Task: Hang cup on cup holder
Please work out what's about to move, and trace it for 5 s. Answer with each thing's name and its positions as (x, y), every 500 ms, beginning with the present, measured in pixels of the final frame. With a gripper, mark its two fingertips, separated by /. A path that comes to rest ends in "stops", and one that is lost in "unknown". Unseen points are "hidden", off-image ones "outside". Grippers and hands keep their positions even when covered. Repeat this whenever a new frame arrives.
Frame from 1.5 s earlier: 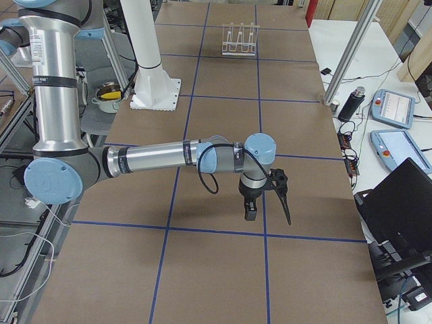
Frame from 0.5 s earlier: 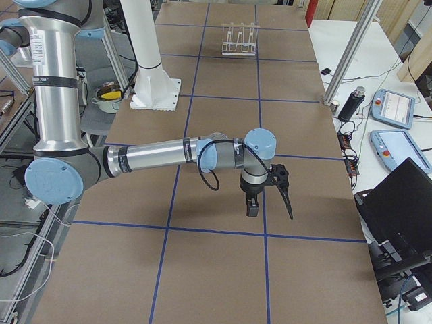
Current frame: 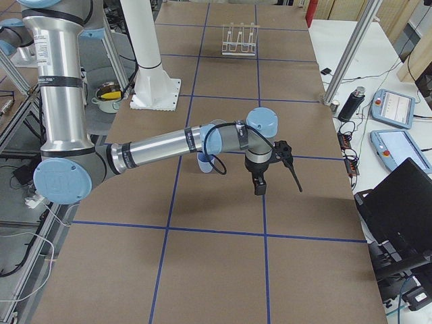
light blue cup: (206, 161) (206, 161) (206, 161) (206, 161) (206, 161) (206, 161) (206, 161) (206, 160) (205, 145) (204, 138) hidden
robot's left gripper: outside outside outside outside outside outside outside outside outside outside outside/(256, 0)
robot's right gripper: (251, 172)/(257, 193) (248, 148)/(254, 168) (228, 146)/(233, 165) (213, 153)/(214, 171) (207, 150)/(207, 168) (204, 153)/(205, 170) (203, 157)/(203, 173) (203, 161)/(203, 168) (203, 154)/(203, 155) (214, 127)/(214, 128) (236, 95)/(236, 96)

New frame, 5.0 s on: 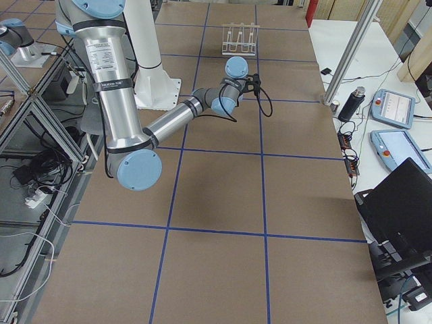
light blue cup: hidden hidden (234, 32) (229, 29) (219, 22) (212, 17) (210, 16) (209, 16) (208, 16) stops
robot's left gripper: outside (266, 3)/(267, 5) (270, 16)/(275, 12) (261, 23)/(267, 13) (241, 23)/(245, 6) (224, 21)/(229, 3) (214, 22)/(220, 3) (207, 20)/(213, 2) (206, 21)/(211, 2) (204, 22)/(210, 4) (202, 23)/(208, 5)
robot's right gripper: (234, 98)/(234, 99) (242, 73)/(241, 74) (236, 49)/(236, 50) (226, 37)/(226, 38) (215, 29)/(215, 30) (210, 25)/(210, 26) (208, 23)/(208, 24) (207, 23)/(207, 24) stops

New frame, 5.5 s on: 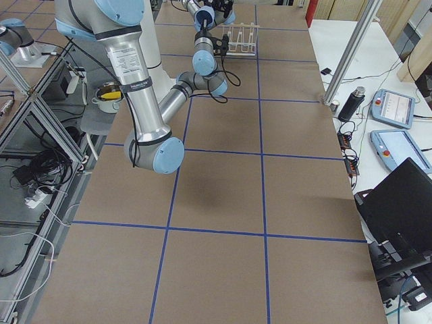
light blue cup: (205, 17) (205, 17) (205, 17) (207, 16) (217, 15) (230, 14) (243, 13) (257, 13) (263, 14) (262, 15) (261, 18)
robot's left gripper: (202, 22)/(207, 8) (202, 22)/(207, 8) (202, 22)/(207, 7) (204, 21)/(209, 7) (210, 21)/(215, 7) (226, 15)/(230, 1) (236, 14)/(238, 2) (254, 14)/(255, 8) (260, 10)/(262, 11) (257, 9)/(256, 15) (257, 16)/(257, 21)
robot's right gripper: (204, 24)/(204, 25) (203, 23)/(203, 25) (202, 18)/(201, 33) (203, 20)/(201, 39) (214, 35)/(213, 54) (245, 51)/(248, 72) (274, 72)/(278, 94) (301, 104)/(305, 124) (293, 143)/(300, 161) (273, 158)/(280, 175) (262, 157)/(267, 175)

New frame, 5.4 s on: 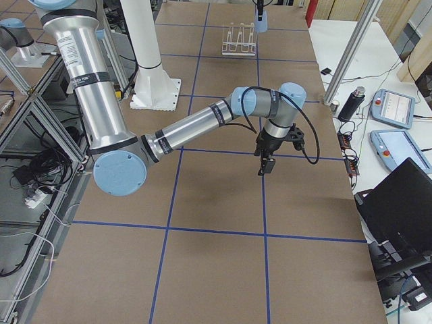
light blue cup: (261, 21) (261, 22) (261, 22) (260, 23) (258, 24) (255, 26) (253, 28) (252, 30) (251, 33) stops
robot's left gripper: (259, 15)/(259, 21) (261, 15)/(261, 22) (260, 16)/(260, 23) (259, 16)/(258, 23) (257, 16)/(256, 23) (254, 19)/(254, 26) (253, 21)/(252, 27) (252, 22)/(251, 29) (251, 25)/(250, 32) stops
robot's right gripper: (256, 156)/(260, 174) (250, 162)/(254, 180) stops

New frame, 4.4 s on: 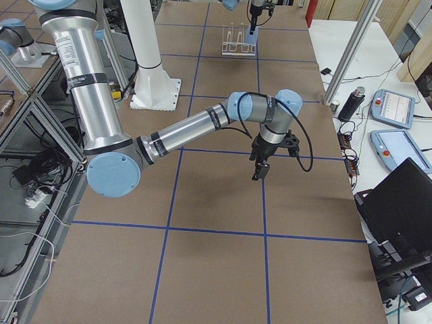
robot's left gripper: (251, 27)/(250, 34) (252, 28)/(251, 35) (254, 24)/(251, 33) (259, 15)/(256, 24) outside/(260, 8) outside/(260, 2) outside/(254, 3) outside outside stops
robot's right gripper: (251, 161)/(254, 179) (251, 160)/(254, 178) (251, 159)/(254, 178) (250, 162)/(253, 181) (256, 163)/(261, 182) (251, 183)/(255, 203) (247, 198)/(249, 220) (241, 205)/(240, 228) (240, 202)/(238, 226) stops

